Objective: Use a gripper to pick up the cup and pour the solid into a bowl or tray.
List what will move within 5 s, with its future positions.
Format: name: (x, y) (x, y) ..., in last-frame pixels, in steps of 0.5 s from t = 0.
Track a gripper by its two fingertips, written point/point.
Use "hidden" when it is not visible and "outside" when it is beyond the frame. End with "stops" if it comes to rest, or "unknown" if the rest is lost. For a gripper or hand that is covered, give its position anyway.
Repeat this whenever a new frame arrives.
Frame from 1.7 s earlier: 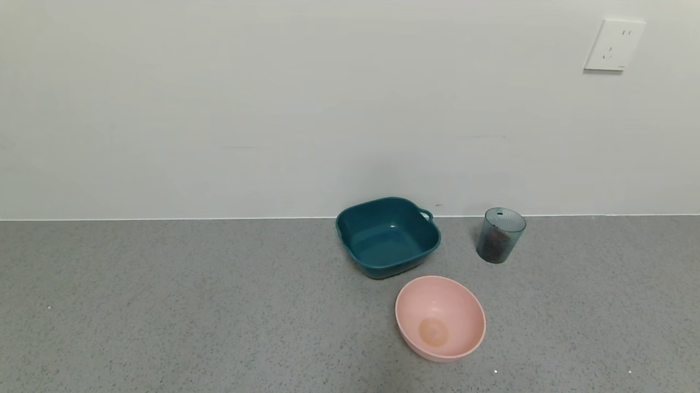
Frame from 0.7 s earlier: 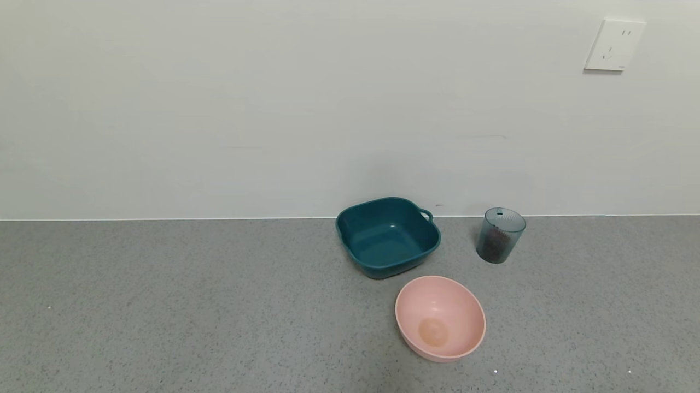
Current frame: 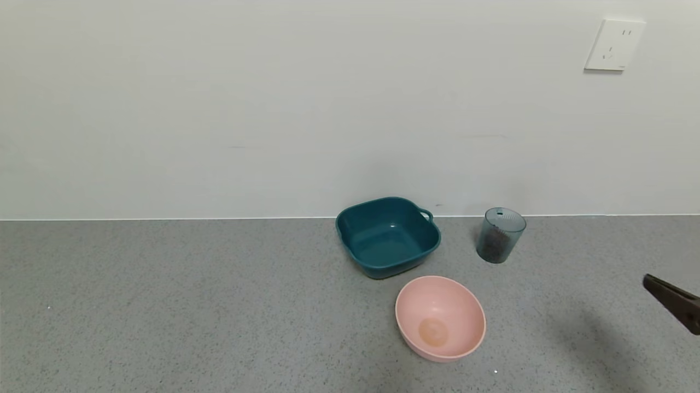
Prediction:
robot's right gripper: (647, 280)/outside (567, 271)/(622, 268) (526, 274)/(573, 271) (500, 276)/(541, 271) (490, 260)/(529, 256) (483, 248)/(521, 244) (480, 239)/(518, 236) (478, 236)/(515, 233) (476, 235)/(513, 232) stops

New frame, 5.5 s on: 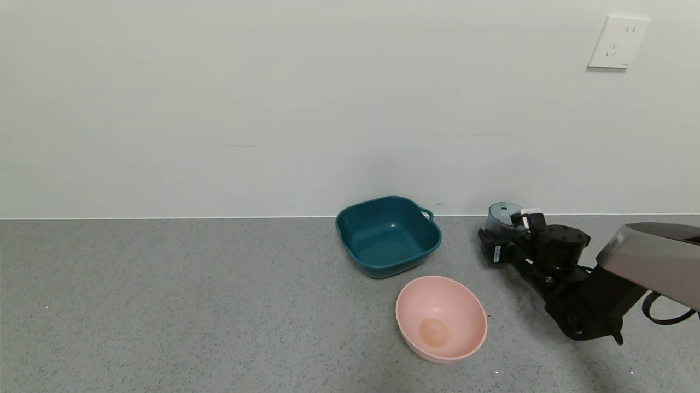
translucent blue cup: (502, 230) (501, 213) (499, 196) (496, 180) (475, 184) (454, 190) (442, 196) (439, 200) (437, 202) (432, 204) (427, 205)
brown coffee beans: (498, 240) (498, 224) (499, 207) (499, 192) (479, 195) (459, 199) (447, 204) (443, 207) (438, 209) (431, 212) (423, 216)
robot's right gripper: (483, 231)/(513, 228) (492, 217)/(524, 213) (495, 193)/(530, 186) (475, 190)/(508, 174) (457, 199)/(486, 177) (445, 202)/(471, 176) (440, 210)/(459, 182) (444, 212)/(458, 181) (446, 214)/(454, 182) (450, 211)/(452, 179) (449, 208)/(448, 176)

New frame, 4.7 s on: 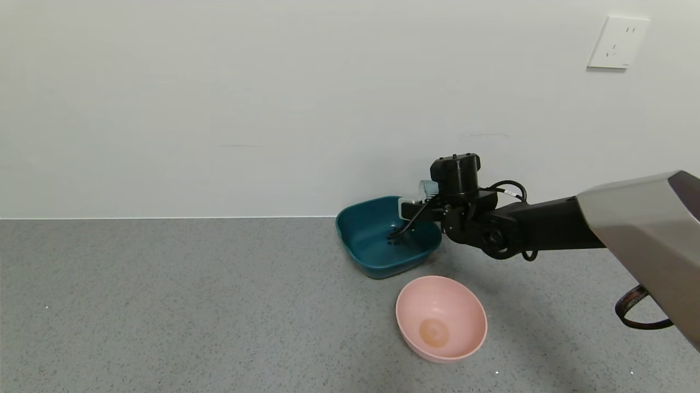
translucent blue cup: (430, 204) (425, 206) (422, 208) (424, 209) (428, 209) (438, 207) (455, 198) (477, 194) (490, 195) (507, 197) (513, 203)
brown coffee beans: (428, 213) (419, 219) (406, 235) (394, 246) stops
robot's right gripper: (451, 211)/(451, 178) (447, 208)/(445, 176) (447, 209)/(444, 177) (447, 210)/(443, 178) (450, 213)/(449, 180) (452, 217)/(457, 183) (457, 210)/(470, 176) (471, 208)/(494, 177) (478, 207)/(514, 188) (490, 200)/(532, 196) (492, 204)/(533, 205)

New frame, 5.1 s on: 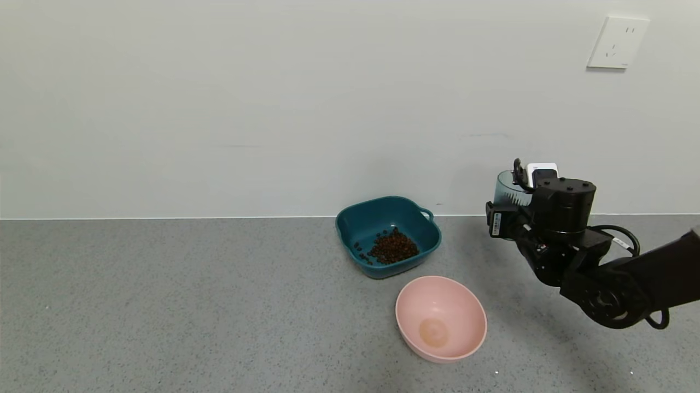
translucent blue cup: (514, 205) (521, 210) (534, 218) (537, 227) (537, 232) stops
robot's right gripper: (492, 205)/(533, 206) (503, 209)/(542, 212) (520, 216)/(559, 220) (523, 224)/(558, 230) (521, 228)/(556, 233) (519, 231)/(556, 237) (517, 231)/(558, 238) (514, 235)/(557, 240) (523, 235)/(570, 236) (547, 236)/(601, 234) (604, 253)/(667, 247)

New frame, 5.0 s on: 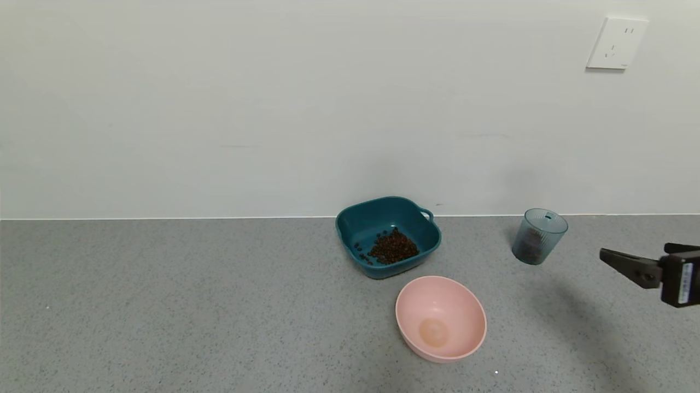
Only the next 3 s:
robot's right gripper: (604, 253)/(667, 247) outside outside outside outside outside outside

